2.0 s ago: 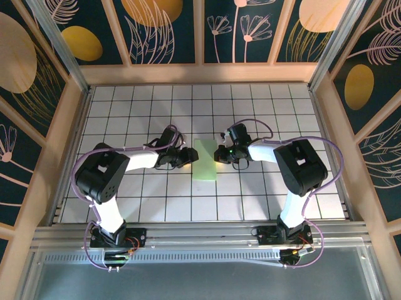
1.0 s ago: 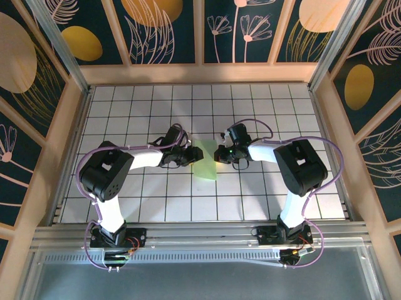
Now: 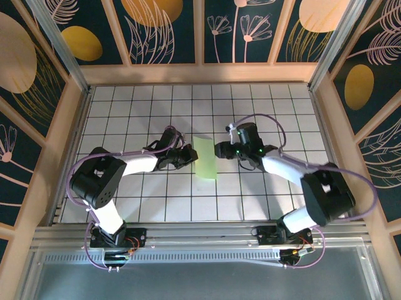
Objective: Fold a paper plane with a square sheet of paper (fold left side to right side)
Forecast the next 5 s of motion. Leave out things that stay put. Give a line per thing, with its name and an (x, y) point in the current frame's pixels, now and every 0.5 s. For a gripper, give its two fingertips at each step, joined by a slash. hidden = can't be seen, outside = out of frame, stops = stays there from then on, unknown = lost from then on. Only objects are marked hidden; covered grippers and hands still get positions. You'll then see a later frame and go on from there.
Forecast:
robot's left gripper: (197, 158)/(197, 158) (197, 158)/(197, 158) (197, 158)/(197, 158) (197, 158)/(197, 158) (197, 157)/(197, 157) (196, 158)/(197, 157) (183, 152)/(188, 149) (197, 154)/(199, 154) (202, 156)/(202, 156) stops
robot's right gripper: (215, 149)/(223, 148) (203, 182)/(212, 170) (200, 183)/(209, 169) (200, 173)/(204, 167) (199, 175)/(203, 170) (201, 173)/(201, 173) (202, 176)/(202, 176) (202, 175)/(202, 175) (201, 173)/(201, 173) (204, 171)/(204, 171) (208, 167)/(209, 167)

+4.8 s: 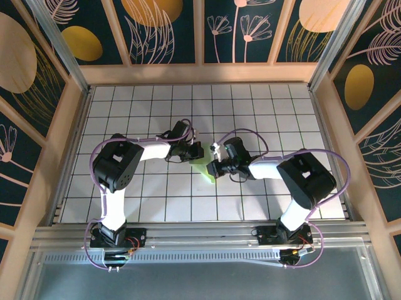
robot's left gripper: (203, 156)/(203, 156) (203, 156)/(203, 156) (203, 156)/(203, 156) (203, 156)/(203, 156) (203, 156)/(204, 155) (195, 143)/(196, 143) (203, 161)/(203, 161) (202, 166)/(202, 166) stops
robot's right gripper: (207, 169)/(207, 169) (209, 166)/(209, 166) (208, 166)/(208, 166) (209, 166)/(209, 166) (209, 167)/(209, 167) (209, 167)/(209, 167) (209, 167)/(209, 167) (209, 167)/(209, 167) (209, 167)/(209, 167) (211, 160)/(214, 160) (209, 171)/(209, 171)

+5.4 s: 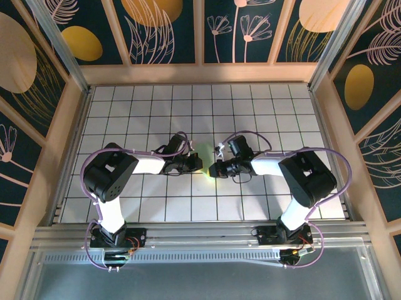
robot's right gripper: (208, 175)/(208, 175) (208, 178)/(208, 178) (208, 179)/(208, 179) (208, 180)/(208, 180) (212, 186)/(212, 186) (207, 175)/(207, 175) stops

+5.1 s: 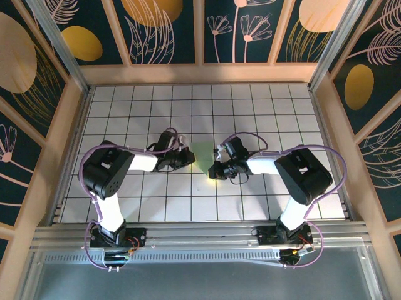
robot's left gripper: (194, 160)/(194, 160) (180, 154)/(180, 154) (202, 165)/(202, 165) stops
robot's right gripper: (210, 177)/(210, 177) (209, 177)/(209, 177) (209, 177)/(209, 177) (209, 177)/(209, 177) (208, 175)/(208, 175) (205, 170)/(205, 170) (207, 174)/(207, 174) (211, 179)/(211, 179) (211, 177)/(211, 177) (205, 173)/(205, 173) (208, 178)/(208, 178)

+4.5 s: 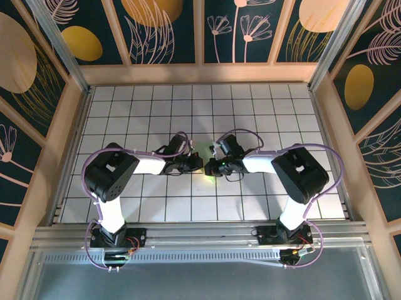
robot's left gripper: (202, 165)/(202, 165) (202, 165)/(202, 165) (202, 166)/(202, 166) (202, 164)/(203, 163) (186, 156)/(191, 153) (184, 155)/(190, 151) (190, 149)/(195, 145) (196, 146)/(199, 144) (203, 149)/(203, 149) (204, 146)/(204, 146) (204, 146)/(204, 146)
robot's right gripper: (205, 173)/(205, 173) (208, 178)/(208, 178) (213, 184)/(213, 184) (220, 165)/(224, 165) (211, 162)/(218, 161) (211, 160)/(212, 160) (214, 153)/(214, 153) (215, 153)/(215, 153) (223, 151)/(231, 150) (211, 168)/(221, 164) (211, 168)/(219, 165)

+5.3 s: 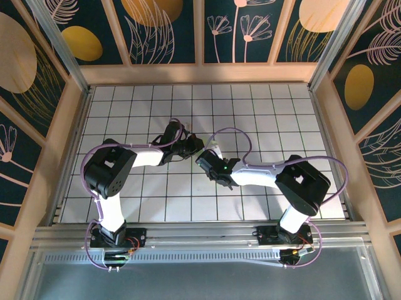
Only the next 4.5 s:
robot's left gripper: (204, 146)/(204, 146) (203, 147)/(203, 147) (188, 142)/(192, 139) (181, 151)/(186, 148) (198, 163)/(204, 160) (202, 162)/(207, 160) stops
robot's right gripper: (214, 167)/(221, 164) (217, 168)/(219, 168) (218, 170)/(218, 170) (216, 171)/(216, 171) (215, 172)/(215, 172) (215, 174)/(215, 174) (214, 174)/(215, 174) (212, 173)/(216, 173) (213, 162)/(218, 163) (213, 162)/(214, 162)

